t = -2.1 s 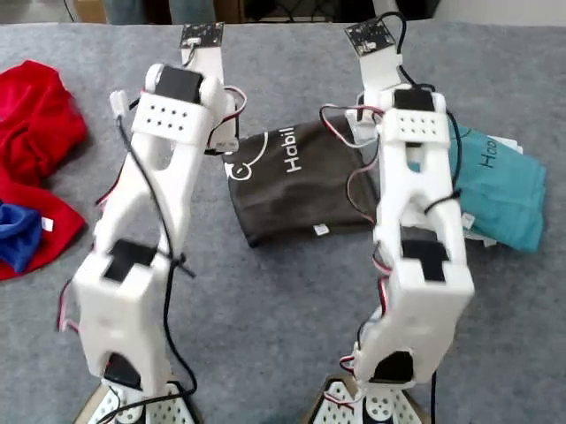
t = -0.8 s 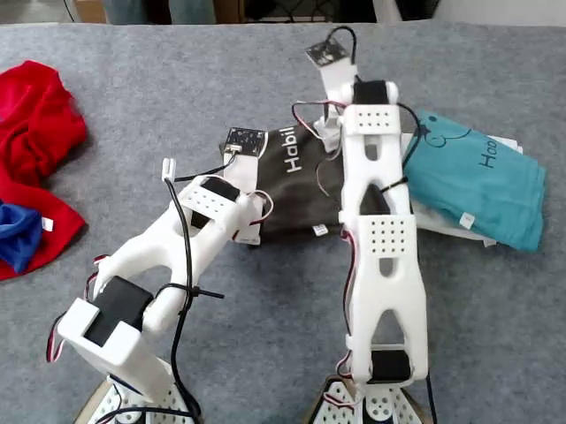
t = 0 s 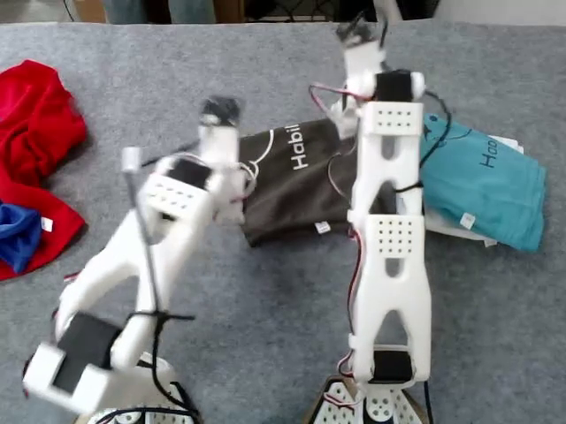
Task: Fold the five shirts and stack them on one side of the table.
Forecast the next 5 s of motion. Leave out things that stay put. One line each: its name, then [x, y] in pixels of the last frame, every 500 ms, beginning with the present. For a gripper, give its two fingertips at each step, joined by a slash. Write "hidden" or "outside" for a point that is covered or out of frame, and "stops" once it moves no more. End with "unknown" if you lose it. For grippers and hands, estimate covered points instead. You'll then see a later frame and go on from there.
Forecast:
dark olive folded shirt: [306, 178] [306, 178] [305, 178] [310, 181] [305, 180] [305, 180] [304, 180] [304, 180] [303, 179] [302, 176] [301, 165]
left gripper: [227, 213]/[238, 215] [236, 173]/[250, 173] [240, 170]/[252, 170] [238, 170]/[250, 170] [227, 166]/[240, 165] [197, 159]/[209, 155] stops
right gripper: [349, 135]/[360, 132] [363, 131]/[373, 128] [366, 194]/[378, 192] [386, 200]/[397, 197] [378, 181]/[390, 178] [367, 225]/[385, 222] [347, 224]/[372, 223] [346, 220]/[364, 219] [345, 216]/[357, 215] [342, 195]/[352, 193] [345, 159]/[355, 157]

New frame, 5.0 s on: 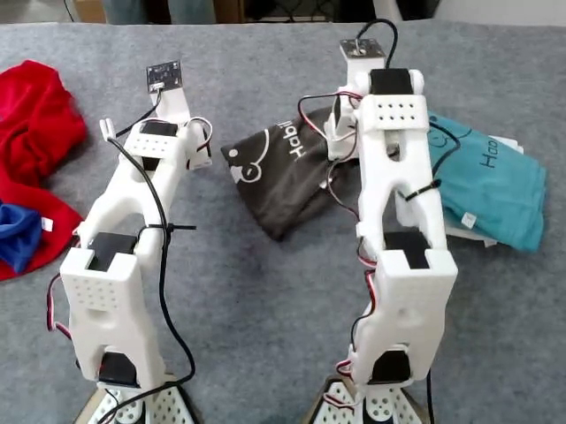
dark olive folded shirt: [301, 165] [301, 169] [301, 167] [323, 152] [360, 127] [396, 102] [456, 127] [480, 156] [473, 184] [469, 185] [467, 186]
left gripper: [198, 160]/[210, 155] [208, 156]/[229, 143] [225, 158]/[241, 147] [250, 144]/[263, 136] [280, 121]/[291, 115] [311, 98]/[319, 93] [366, 104]/[374, 99] [395, 121]/[403, 114] [381, 159]/[395, 140] [336, 117]/[353, 102] [210, 97]/[225, 86]
right gripper: [345, 159]/[355, 157] [344, 165]/[354, 163] [343, 163]/[352, 161] [367, 151]/[377, 150] [408, 133]/[418, 133] [450, 115]/[460, 116] [522, 145]/[532, 146] [553, 176]/[562, 178] [538, 189]/[548, 192] [519, 178]/[536, 183] [503, 167]/[519, 172]

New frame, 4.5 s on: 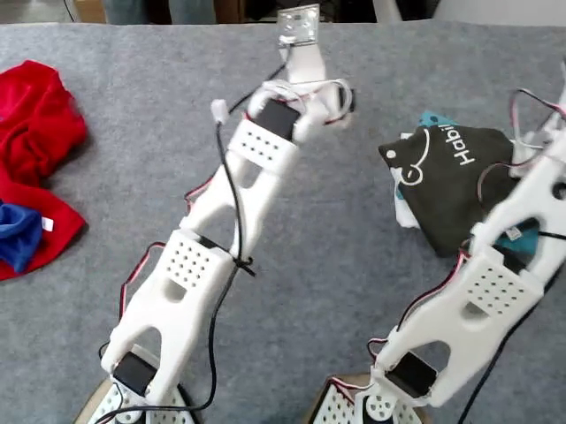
royal blue printed shirt: [11, 233] [11, 233] [11, 233] [11, 233] [11, 233] [8, 233] [13, 220] [89, 149] [248, 211] [245, 255] [245, 255]
left gripper: [336, 117]/[353, 102] [210, 97]/[225, 86] [93, 84]/[108, 75] [31, 84]/[46, 72] outside outside outside [62, 109]/[70, 104] [235, 170]/[246, 168] [195, 251]/[212, 258] [84, 271]/[106, 269]
right gripper: [519, 178]/[536, 183] [503, 167]/[519, 172] [494, 155]/[510, 161] [499, 139]/[515, 146] [506, 119]/[521, 125] [502, 109]/[518, 115] [505, 107]/[521, 113] [505, 107]/[521, 113] [488, 106]/[504, 112] [394, 115]/[413, 117] [271, 175]/[289, 165]

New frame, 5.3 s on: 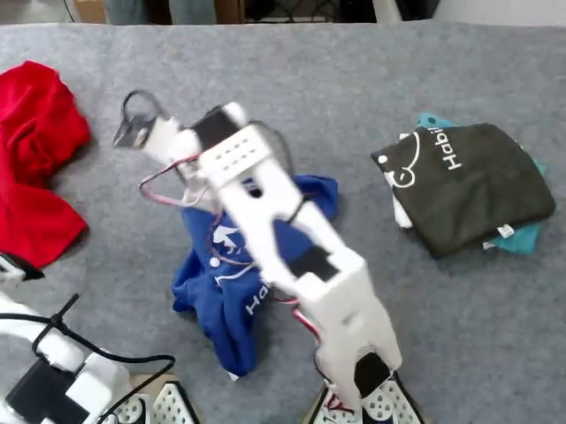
royal blue printed shirt: [245, 255] [240, 250] [230, 231] [178, 141] [161, 149] [154, 184] [212, 214] [225, 211] stops
left gripper: [18, 283]/[43, 276] [21, 292]/[46, 285] [25, 296]/[51, 291] [20, 281]/[45, 273] [16, 279]/[41, 271] [13, 281]/[37, 274] [53, 242]/[77, 229] [120, 177]/[143, 154] [120, 198]/[151, 179] [120, 220]/[159, 204] [119, 231]/[163, 217]
right gripper: [196, 211]/[215, 194] [197, 190]/[210, 178] [192, 143]/[202, 136] [153, 25]/[165, 21] [141, 7]/[153, 2] [137, 12]/[149, 4] [271, 105]/[282, 99] [336, 145]/[347, 142] stops

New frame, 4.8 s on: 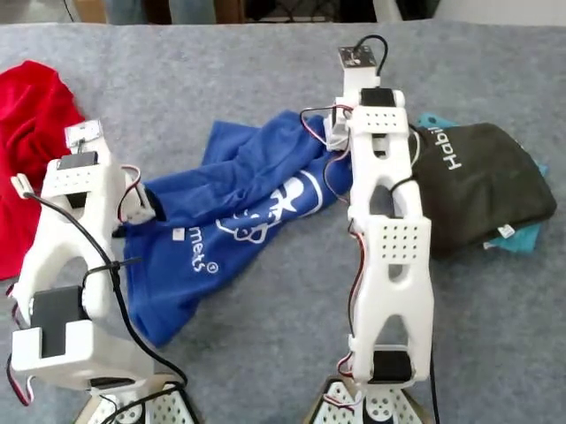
left gripper: [119, 233]/[164, 219] [119, 227]/[162, 213] [120, 225]/[158, 219] [124, 231]/[152, 228] [127, 240]/[145, 233] [130, 236]/[140, 230] [125, 226]/[135, 220] [121, 221]/[131, 215] [118, 226]/[131, 220] stops

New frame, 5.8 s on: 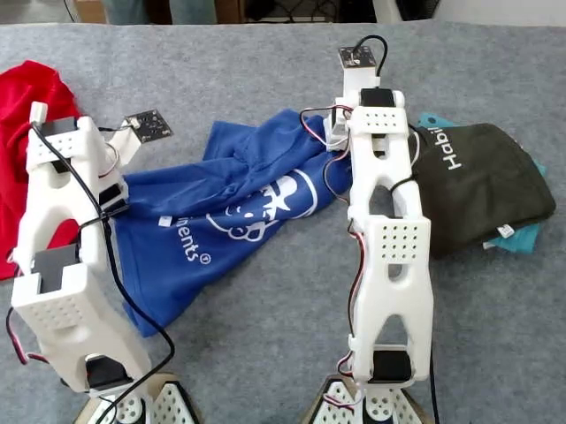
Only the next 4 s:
left gripper: [115, 218]/[126, 214] [116, 219]/[129, 214] [119, 219]/[130, 214] [116, 210]/[127, 205] [117, 205]/[129, 201] [117, 210]/[129, 205] [117, 215]/[129, 212] [114, 219]/[126, 219] [110, 219]/[123, 221]

